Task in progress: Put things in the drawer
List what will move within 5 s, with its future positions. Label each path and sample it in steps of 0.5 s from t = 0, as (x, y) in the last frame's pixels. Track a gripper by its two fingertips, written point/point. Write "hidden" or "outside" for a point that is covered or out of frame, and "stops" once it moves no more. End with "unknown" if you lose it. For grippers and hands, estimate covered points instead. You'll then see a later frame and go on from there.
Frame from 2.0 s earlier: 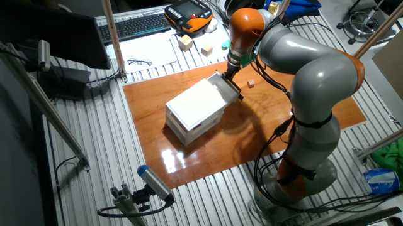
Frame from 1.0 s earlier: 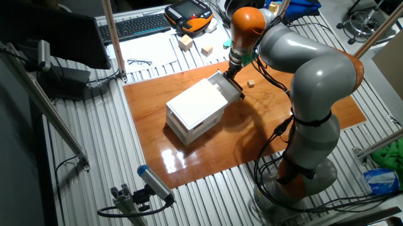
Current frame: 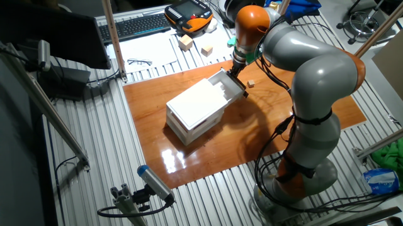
gripper: (234, 76)/(235, 76) (236, 75)/(236, 75) (237, 75)/(238, 74) (238, 75)/(239, 74) (237, 76)/(239, 74) (235, 76)/(242, 72) (239, 75)/(247, 71) (243, 75)/(247, 73) (247, 74)/(247, 74) stops

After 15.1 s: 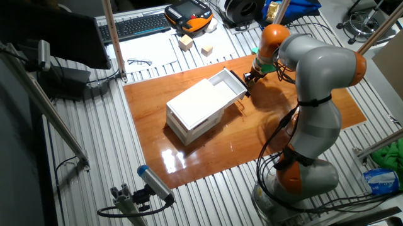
small wooden cube: (251, 83) (250, 83) (250, 83) (251, 81) (254, 80) (256, 79) (256, 80) (256, 79) (257, 78) stops
gripper: (246, 83)/(253, 81) (246, 83)/(253, 81) (247, 83)/(252, 82) (249, 81)/(253, 79) (251, 78)/(255, 77) (253, 78)/(258, 76) (254, 78)/(258, 76) (253, 78)/(258, 77) (253, 77)/(258, 76) stops

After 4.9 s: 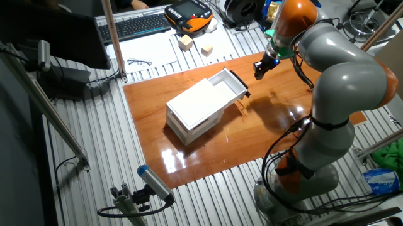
small wooden cube: (259, 77) (259, 77) (258, 77) (259, 77) (259, 77) (259, 77) (255, 76) (247, 76) (236, 82) (229, 84) (227, 85)
gripper: (256, 75)/(260, 74) (255, 76)/(260, 75) (255, 76)/(260, 74) (256, 76)/(260, 74) (256, 76)/(260, 74) (255, 76)/(261, 74) (252, 74)/(257, 73) (244, 75)/(249, 73) (233, 80)/(238, 79) (226, 82)/(231, 81) (224, 83)/(230, 82)

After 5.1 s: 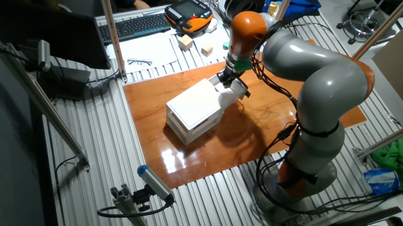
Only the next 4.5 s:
small wooden cube: (227, 85) (225, 86) (224, 87) (222, 89) stops
gripper: (224, 83)/(229, 82) (222, 84)/(227, 83) (221, 85)/(226, 84) (220, 87)/(226, 86) (219, 86)/(228, 85) (222, 83)/(233, 81) (229, 80)/(233, 79) (238, 75)/(238, 75) (241, 73)/(241, 73) (241, 72)/(241, 72)

